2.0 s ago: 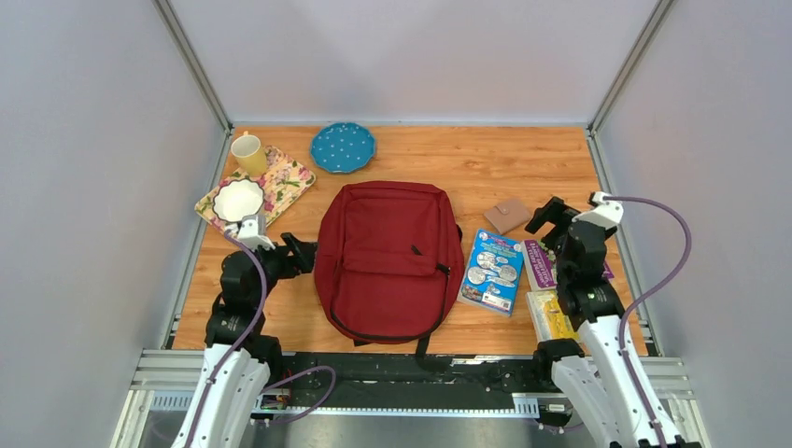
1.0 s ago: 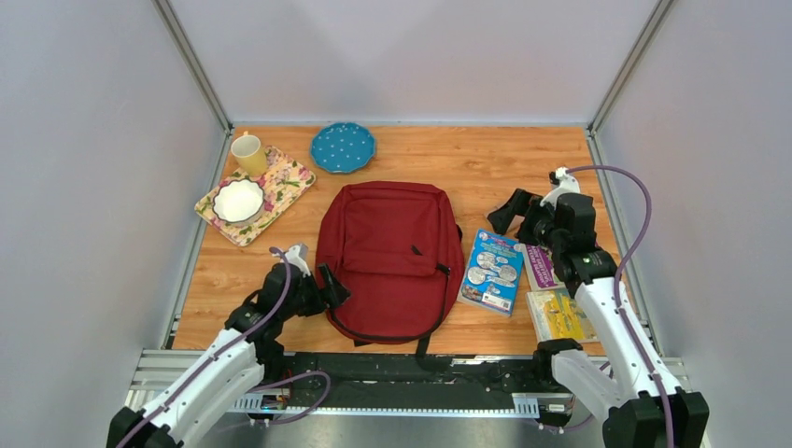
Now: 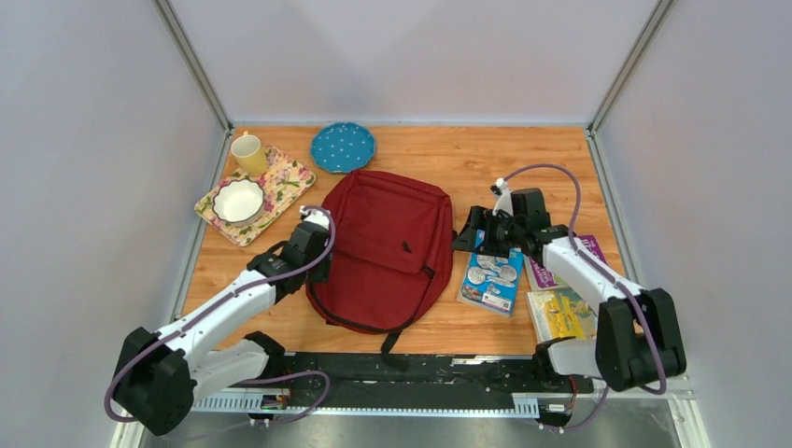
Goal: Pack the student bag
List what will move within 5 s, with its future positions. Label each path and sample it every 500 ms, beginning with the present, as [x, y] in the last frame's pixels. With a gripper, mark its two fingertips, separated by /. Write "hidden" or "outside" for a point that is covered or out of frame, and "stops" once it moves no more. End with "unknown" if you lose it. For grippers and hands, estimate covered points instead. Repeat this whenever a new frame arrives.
red backpack: [380, 251] [380, 252] [378, 251] [391, 242] [435, 212] [430, 220] [429, 220] [429, 220] [430, 220] [425, 219] [394, 221]
robot's left gripper: [307, 265]/[323, 268] [289, 268]/[316, 266] [310, 280]/[333, 281] [325, 276]/[345, 276] [378, 263]/[398, 268] [408, 252]/[425, 255] [424, 254]/[437, 256] [429, 256]/[436, 256] [432, 258]/[432, 258] [381, 275]/[381, 275] [394, 288]/[394, 288]
robot's right gripper: [452, 245]/[475, 249] [435, 239]/[457, 244] [435, 234]/[437, 234] [453, 224]/[453, 224] [472, 234]/[472, 234] [470, 238]/[470, 238] [469, 238]/[469, 238] [469, 238]/[469, 238] [471, 238]/[471, 238] [472, 232]/[472, 232] [444, 207]/[453, 211]

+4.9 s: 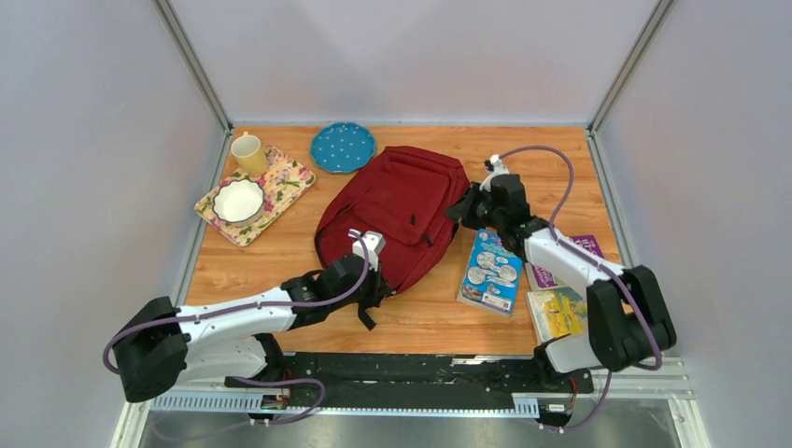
red backpack: [394, 220] [394, 225] [394, 225] [394, 225] [395, 225] [392, 229] [378, 240] stops
robot's left gripper: [390, 288]/[390, 288] [402, 281]/[402, 281] [403, 279]/[403, 279] [402, 281]/[402, 281] [382, 288]/[382, 288] [366, 290]/[366, 290] [390, 312]/[390, 312] [386, 299]/[386, 299] [389, 301]/[389, 301] [388, 302]/[388, 302] [349, 302]/[349, 302]
robot's right gripper: [447, 211]/[449, 211] [463, 218]/[485, 228] [432, 276]/[452, 290] [421, 272]/[436, 287] [432, 269]/[432, 269] [439, 256]/[439, 256] [437, 249]/[443, 250] [437, 255]/[462, 265] [415, 279]/[433, 295] [413, 285]/[413, 285] [425, 272]/[425, 272]

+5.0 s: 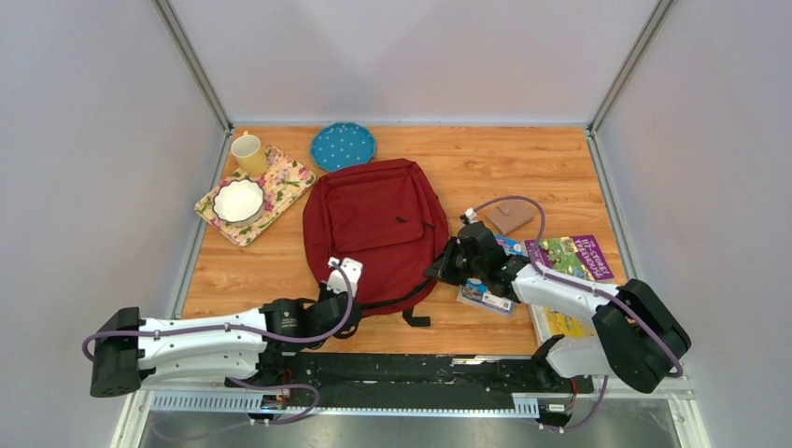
robot's left gripper: [348, 302]/[348, 302] [359, 298]/[359, 298] [377, 298]/[377, 298] [386, 300]/[386, 300] [361, 294]/[361, 294] [329, 273]/[329, 273] [324, 272]/[324, 272] [325, 278]/[326, 278] [305, 265]/[330, 266] [303, 208]/[333, 206] [316, 268]/[342, 269]
robot's right gripper: [425, 272]/[425, 272] [426, 271]/[448, 281] [409, 299]/[428, 315] [405, 291]/[415, 304] [408, 296]/[409, 296] [406, 303]/[407, 303] [404, 307]/[404, 307] [406, 308]/[406, 308] [391, 309]/[393, 310] [373, 281]/[402, 280] [467, 262]/[500, 274]

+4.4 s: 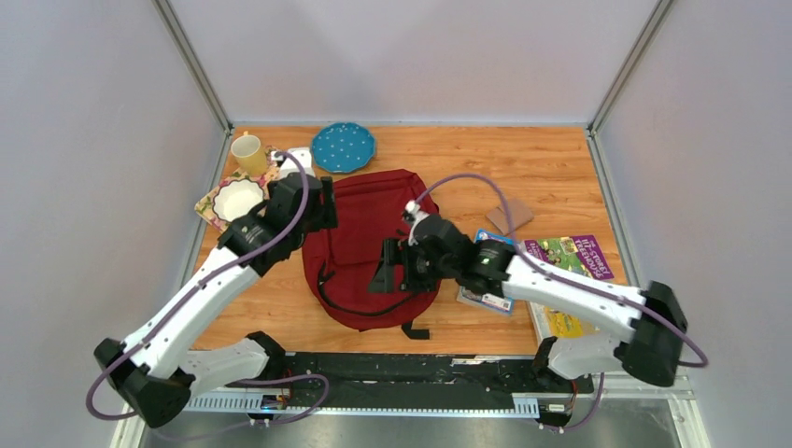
purple Treehouse book: [568, 261] [568, 261] [568, 261] [568, 261] [568, 261] [568, 261] [568, 261] [565, 258] [561, 253] [557, 249] [548, 242]
robot's left gripper: [300, 210]/[330, 207] [314, 267]/[341, 268] [322, 279]/[347, 281] [325, 283]/[350, 283] [330, 262]/[359, 265] [357, 263]/[382, 270] [402, 256]/[424, 272] [399, 264]/[421, 281] [406, 266]/[428, 283] [409, 264]/[431, 281] [407, 259]/[430, 275]
robot's right gripper: [369, 289]/[398, 289] [463, 264]/[495, 274] [471, 277]/[502, 290] [466, 279]/[497, 290] [464, 262]/[498, 276] [498, 239]/[527, 264] [525, 240]/[552, 271] [566, 270]/[588, 305] [564, 266]/[579, 297] [566, 266]/[566, 267] [561, 252]/[561, 252]

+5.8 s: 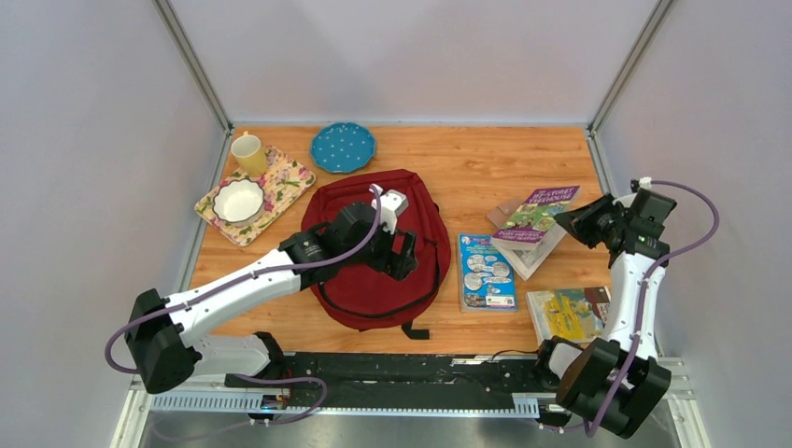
purple Treehouse book: [535, 229] [483, 265] [475, 280] [475, 282] [475, 282] [475, 282] [475, 282] [478, 281] [477, 280] [479, 278] [474, 273]
robot's left gripper: [388, 248]/[416, 263] [401, 238]/[427, 249] [410, 268]/[434, 276] [421, 278]/[444, 289] [427, 284]/[449, 294] [439, 298]/[461, 308] [444, 299]/[467, 304] [450, 286]/[467, 287] [452, 290]/[467, 290] [458, 290]/[458, 290] [445, 298]/[446, 298]
robot's right gripper: [556, 216]/[556, 216] [503, 250]/[503, 250] [494, 265]/[512, 283] [491, 264]/[511, 283] [487, 267]/[507, 286] [484, 275]/[502, 292] [487, 283]/[498, 294] [488, 286]/[498, 295] [489, 283]/[500, 292] [487, 280]/[499, 289] [491, 259]/[512, 277]

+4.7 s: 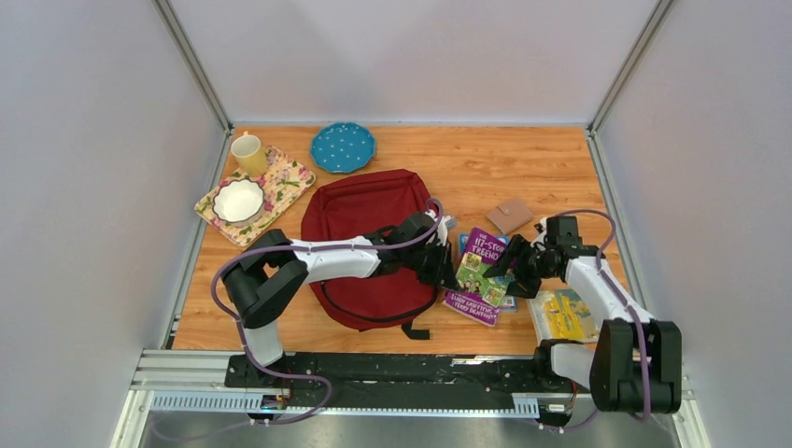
purple Treehouse book: [480, 277] [470, 270] [460, 262] [466, 254] [463, 257] [451, 267] [434, 267] [411, 244] [412, 225] [431, 230] [452, 241]
robot's left gripper: [458, 289]/[458, 289] [440, 290]/[442, 291] [432, 282]/[434, 283] [441, 275]/[443, 276] [436, 258]/[445, 262] [431, 234]/[438, 238] [430, 239]/[432, 240] [378, 227]/[382, 226] [386, 213]/[387, 211] [390, 212]/[389, 209] [395, 224]/[401, 220]
robot's right gripper: [484, 274]/[501, 289] [491, 262]/[512, 278] [477, 267]/[489, 279] [471, 249]/[478, 261] [474, 246]/[475, 248] [456, 263]/[456, 262] [445, 257]/[451, 256] [461, 264]/[478, 270] [445, 255]/[452, 269] [436, 239]/[437, 247] [445, 246]/[447, 248]

